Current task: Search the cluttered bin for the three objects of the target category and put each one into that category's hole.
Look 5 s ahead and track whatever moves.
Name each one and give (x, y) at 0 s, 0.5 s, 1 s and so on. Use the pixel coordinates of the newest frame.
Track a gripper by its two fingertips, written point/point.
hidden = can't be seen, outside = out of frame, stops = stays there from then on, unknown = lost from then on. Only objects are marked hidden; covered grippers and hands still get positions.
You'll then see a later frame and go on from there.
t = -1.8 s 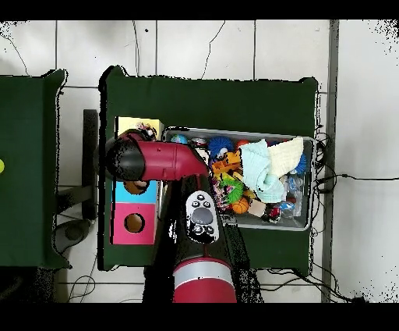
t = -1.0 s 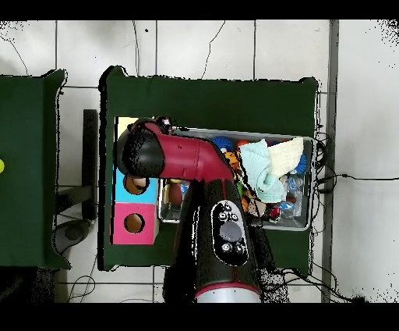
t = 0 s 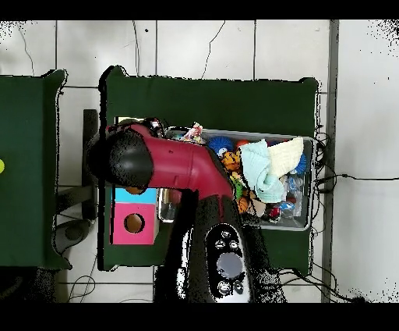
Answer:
gripper: (135, 124)/(150, 120) (188, 129)/(202, 127) (208, 139)/(222, 136) (205, 134)/(217, 130) (201, 125)/(214, 122) (194, 117)/(207, 113) (184, 117)/(197, 114) (181, 129)/(192, 125) (187, 139)/(198, 135) (203, 143)/(204, 143) (206, 145)/(206, 145)

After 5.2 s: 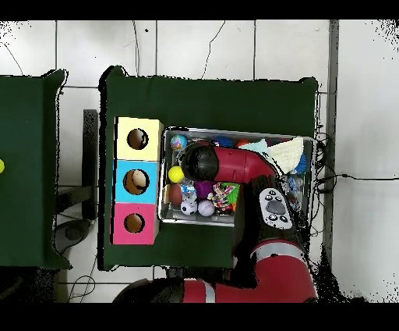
gripper: (205, 147)/(205, 147) (206, 146)/(206, 146) (208, 137)/(208, 137) (201, 138)/(214, 135) (200, 145)/(212, 141) (197, 153)/(209, 149) (197, 155)/(208, 152) (195, 159)/(207, 155) (201, 157)/(201, 157) (200, 151)/(200, 151) (185, 136)/(185, 136)

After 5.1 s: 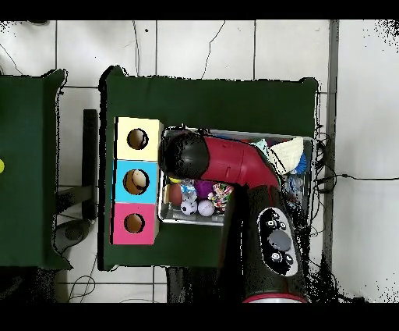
gripper: (187, 137)/(187, 137) (155, 128)/(155, 128) (125, 126)/(125, 126) (132, 133)/(132, 133) (142, 135)/(142, 135) (145, 136)/(145, 136) (144, 135)/(144, 135) (144, 134)/(144, 134) (143, 133)/(143, 133) (139, 134)/(143, 133) (126, 135)/(139, 133)

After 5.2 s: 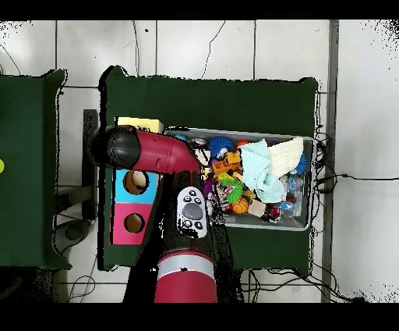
gripper: (127, 135)/(140, 133) (127, 136)/(140, 134) (124, 142)/(138, 141) (123, 142)/(137, 140) (161, 145)/(175, 144) (230, 164)/(243, 163) (252, 178)/(265, 176) (222, 173)/(234, 169) (211, 171)/(222, 166) (214, 172)/(226, 168) (215, 177)/(226, 173)

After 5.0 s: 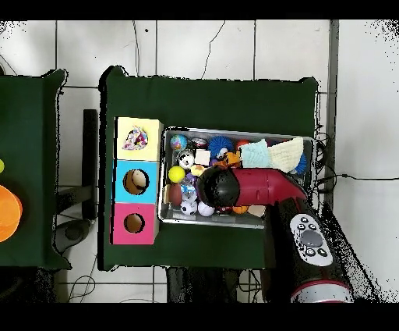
gripper: (215, 177)/(226, 173) (210, 188)/(221, 183) (212, 196)/(222, 191) (215, 198)/(226, 193) (216, 199)/(227, 194) (215, 203)/(225, 198) (222, 200)/(222, 200) (227, 198)/(227, 198) (228, 192)/(228, 192) (198, 177)/(198, 177) (157, 162)/(157, 162)

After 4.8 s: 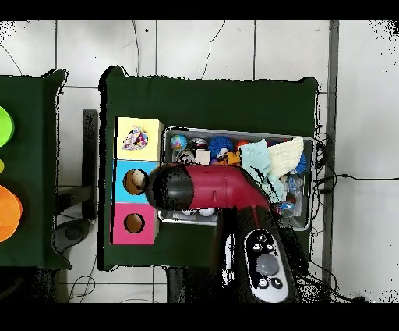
gripper: (182, 172)/(182, 172) (146, 156)/(146, 156) (139, 141)/(139, 141) (149, 129)/(149, 129) (147, 128)/(147, 128) (137, 128)/(137, 128) (142, 126)/(142, 126) (146, 126)/(146, 126) (146, 129)/(146, 129) (146, 135)/(146, 135) (145, 140)/(145, 140)

